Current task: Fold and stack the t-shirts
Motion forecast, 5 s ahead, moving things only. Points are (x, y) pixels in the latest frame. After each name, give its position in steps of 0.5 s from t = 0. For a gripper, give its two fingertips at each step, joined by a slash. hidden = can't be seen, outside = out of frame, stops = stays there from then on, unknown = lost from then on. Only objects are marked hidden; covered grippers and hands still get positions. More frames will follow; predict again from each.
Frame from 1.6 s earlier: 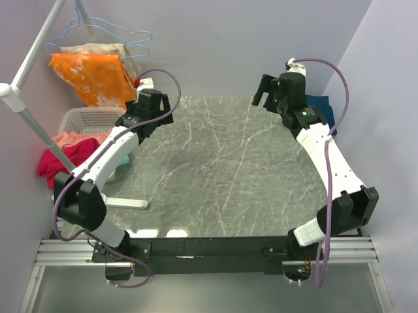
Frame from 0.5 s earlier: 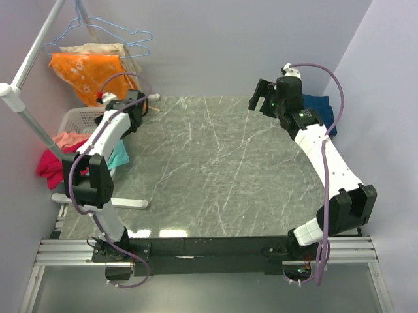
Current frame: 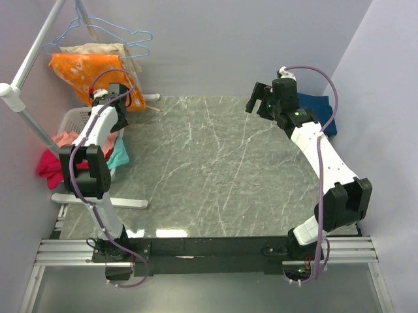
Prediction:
salmon pink t-shirt: (82, 141) (82, 141) (82, 141) (90, 131) (121, 109) (151, 100) (144, 101) (169, 123) (207, 151) (207, 149) (199, 149)
red t-shirt: (68, 161) (68, 161) (68, 161) (77, 152) (101, 139) (117, 141) stops
turquoise t-shirt: (99, 157) (99, 157) (99, 157) (99, 156) (103, 156) (110, 157) stops
white laundry basket: (85, 144) (85, 144) (85, 144) (85, 144) (91, 144) (101, 143) stops
robot's left gripper: (103, 136)/(115, 130) (107, 137)/(117, 132) (110, 141)/(110, 141) (116, 126)/(116, 126) (135, 93)/(135, 93) (76, 50)/(76, 50) (113, 28)/(113, 28) (170, 39)/(170, 39) (204, 134)/(204, 134) (213, 100)/(213, 100) (186, 99)/(186, 99)
robot's right gripper: (248, 105)/(268, 112) (247, 109)/(267, 115) (250, 107)/(270, 113) (249, 110)/(269, 117) (248, 109)/(267, 115) (246, 109)/(265, 116) (245, 110)/(264, 117) (262, 110)/(279, 120) (277, 107)/(293, 120) (267, 112)/(284, 123) (231, 146)/(247, 149)

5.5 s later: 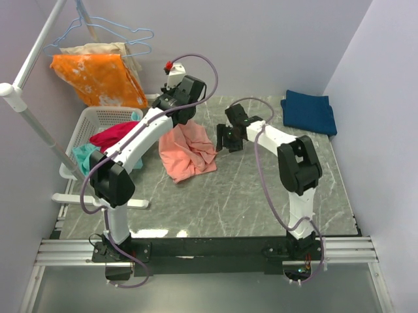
salmon pink t-shirt: (187, 150) (185, 150) (184, 150) (199, 128) (204, 107) (201, 97) (209, 114) (219, 149) (221, 154) stops
robot's left gripper: (169, 103)/(169, 103) (164, 104)/(164, 104) (161, 105)/(161, 105) (158, 98)/(158, 98) (164, 77)/(164, 77) (152, 64)/(152, 64) (170, 60)/(170, 60) (210, 118)/(210, 118) (201, 111)/(220, 110) (174, 127)/(192, 124) (157, 147)/(173, 141)
robot's right gripper: (216, 151)/(228, 152) (204, 151)/(216, 151) (210, 152)/(210, 152) (260, 106)/(260, 106) (286, 82)/(286, 82) (292, 77)/(292, 77) (298, 93)/(298, 93) (290, 138)/(290, 138) (291, 130)/(303, 144) (283, 127)/(296, 140) (278, 128)/(293, 140)

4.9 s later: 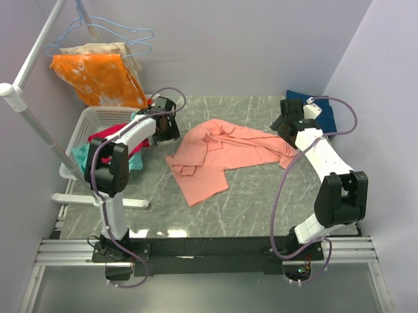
red t-shirt: (118, 142) (107, 144) (101, 148) stops
turquoise t-shirt: (108, 155) (98, 158) (93, 160) stops
white laundry basket: (101, 143) (90, 147) (85, 149) stops
robot's left gripper: (158, 144)/(174, 139) (142, 153)/(158, 146) (145, 151)/(162, 145) (162, 159)/(180, 154) (161, 191)/(180, 185) (180, 206)/(193, 201) (190, 204)/(199, 200) (187, 207)/(195, 203) (186, 206)/(193, 203) (192, 202)/(193, 201) (183, 203)/(183, 203)
robot's right gripper: (278, 129)/(292, 141) (278, 125)/(292, 137) (276, 126)/(290, 138) (270, 131)/(285, 141) (262, 153)/(276, 162) (260, 156)/(274, 165) (260, 159)/(275, 167) (260, 161)/(275, 168) stops

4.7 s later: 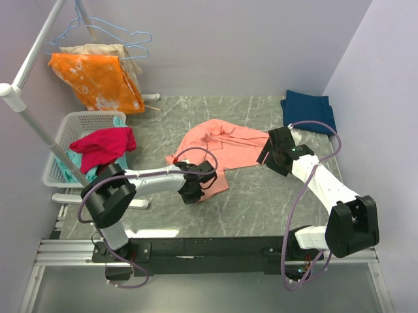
salmon pink t-shirt: (221, 155) (220, 157) (218, 160) (218, 162) (218, 162) (218, 162) (218, 160) (217, 156) (222, 145) (222, 131) (206, 126)
robot's left gripper: (193, 202)/(193, 202) (171, 196)/(171, 196) (150, 184)/(150, 184) (153, 180)/(153, 180) (154, 181)/(154, 181) (153, 180)/(153, 180) (153, 180)/(153, 180) (153, 173)/(153, 173) (132, 116)/(132, 116) (111, 78)/(111, 78) (63, 53)/(63, 53)
robot's right gripper: (261, 162)/(276, 170) (268, 165)/(283, 174) (273, 172)/(284, 179) (269, 181)/(279, 188) (268, 183)/(276, 189) (272, 185)/(272, 185) (274, 181)/(274, 181) (279, 168)/(279, 168) (308, 122)/(308, 122) (325, 107)/(325, 107) (331, 98)/(331, 98)

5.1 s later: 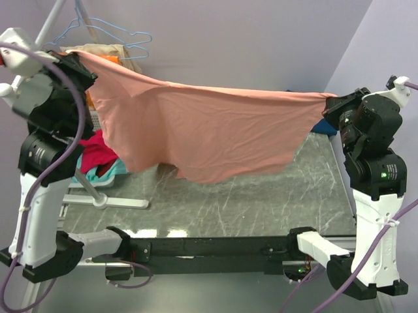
salmon pink t-shirt: (202, 125) (198, 125) (193, 150) (219, 123) (190, 83) (193, 139) (206, 143) (206, 82) (195, 81) (207, 129) (211, 151)
robot's left gripper: (71, 52)/(71, 52) (28, 77)/(28, 77) (59, 56)/(59, 56) (127, 26)/(127, 26) (58, 30)/(58, 30) (39, 31)/(39, 31) (122, 28)/(122, 28) (130, 23)/(130, 23) (148, 72)/(148, 72) (153, 172)/(153, 172) (138, 195)/(138, 195)
robot's right gripper: (331, 98)/(331, 98) (341, 107)/(341, 107) (334, 96)/(334, 96) (318, 75)/(318, 75) (340, 90)/(340, 90) (353, 94)/(353, 94) (315, 74)/(315, 74) (317, 52)/(317, 52) (297, 110)/(297, 110) (279, 184)/(279, 184) (280, 199)/(280, 199)

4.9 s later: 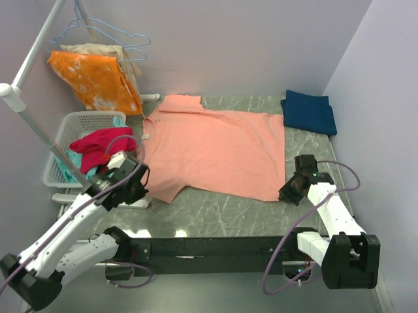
robot's left gripper: (142, 193)/(142, 193) (131, 204)/(131, 204) (133, 203)/(133, 203) (137, 200)/(137, 200) (143, 198)/(143, 198) (147, 201)/(147, 201) (146, 206)/(146, 206) (148, 201)/(148, 201) (152, 179)/(152, 179) (149, 173)/(149, 173) (141, 188)/(141, 188)
robot's right gripper: (280, 199)/(280, 199) (282, 204)/(282, 204) (287, 201)/(287, 201) (293, 201)/(293, 201) (296, 200)/(296, 200) (298, 201)/(298, 201) (297, 203)/(297, 203) (298, 200)/(298, 200) (301, 184)/(301, 184) (296, 188)/(296, 188) (287, 205)/(287, 205)

